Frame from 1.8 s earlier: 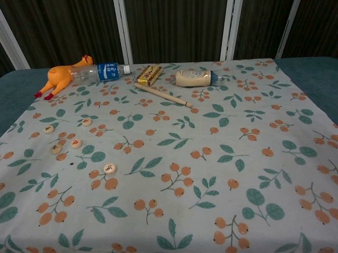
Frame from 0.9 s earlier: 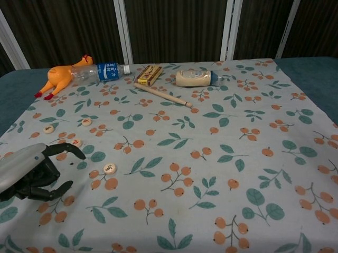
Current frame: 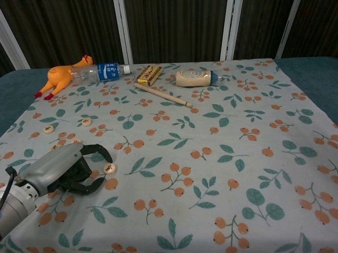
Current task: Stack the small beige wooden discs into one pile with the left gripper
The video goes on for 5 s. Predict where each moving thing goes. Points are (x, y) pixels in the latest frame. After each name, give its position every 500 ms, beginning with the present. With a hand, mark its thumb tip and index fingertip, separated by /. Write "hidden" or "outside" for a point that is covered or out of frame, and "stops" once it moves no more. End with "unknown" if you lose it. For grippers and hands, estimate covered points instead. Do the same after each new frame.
beige wooden disc with black character: (110, 169) (110, 169) (110, 169) (96, 152) (81, 143) (73, 140) stops
five-fingered robot hand: (104, 179)/(111, 162) (107, 177)/(115, 164) (108, 177)/(116, 165) (95, 159)/(100, 147) (80, 150)/(85, 139) (72, 147)/(76, 136) (73, 146)/(77, 136) (69, 143)/(74, 129) (55, 151)/(62, 134) (54, 153)/(59, 141) (55, 154)/(59, 143)

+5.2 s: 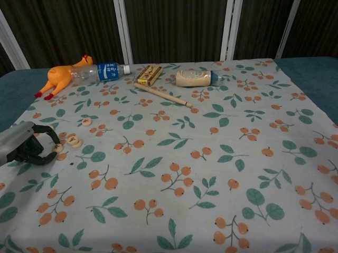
beige wooden disc with black character: (58, 148) (58, 148) (61, 136) (68, 131) (71, 135) stops
five-fingered robot hand: (56, 153)/(59, 143) (56, 153)/(60, 143) (60, 142)/(63, 131) (67, 137)/(70, 126) (70, 140)/(73, 130) (70, 141)/(74, 131) (66, 129)/(70, 117) (53, 121)/(58, 110) (50, 129)/(55, 119) (52, 133)/(56, 125) (50, 134)/(53, 125)

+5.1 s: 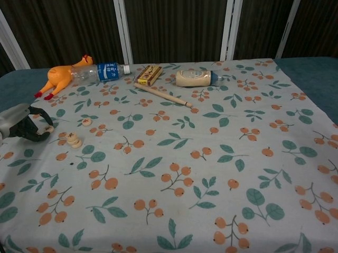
beige wooden disc with black character: (49, 129) (48, 130) (53, 123) (65, 118) (67, 129) (68, 131) (69, 132) stops
five-fingered robot hand: (49, 133)/(52, 125) (49, 134)/(50, 125) (53, 127)/(55, 118) (65, 123)/(69, 114) (66, 134)/(70, 125) (67, 136)/(71, 127) (68, 137)/(72, 128) (68, 137)/(73, 127) (68, 124)/(74, 114) (74, 108)/(79, 99) (86, 112)/(90, 103)

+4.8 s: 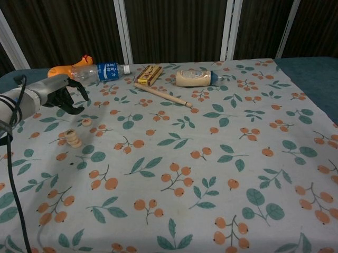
beige wooden disc with red character: (87, 122) (87, 122) (87, 122) (87, 122) (87, 122) (87, 122) (88, 120) (89, 114) (72, 122) (69, 127) (70, 129)
five-fingered robot hand: (83, 109)/(88, 100) (89, 116)/(93, 108) (86, 120)/(89, 112) (88, 125)/(91, 116) (86, 126)/(89, 117) (86, 126)/(87, 118) (88, 125)/(89, 116) (88, 118)/(91, 109) (70, 127)/(74, 117) (67, 133)/(71, 122) (67, 133)/(74, 122)

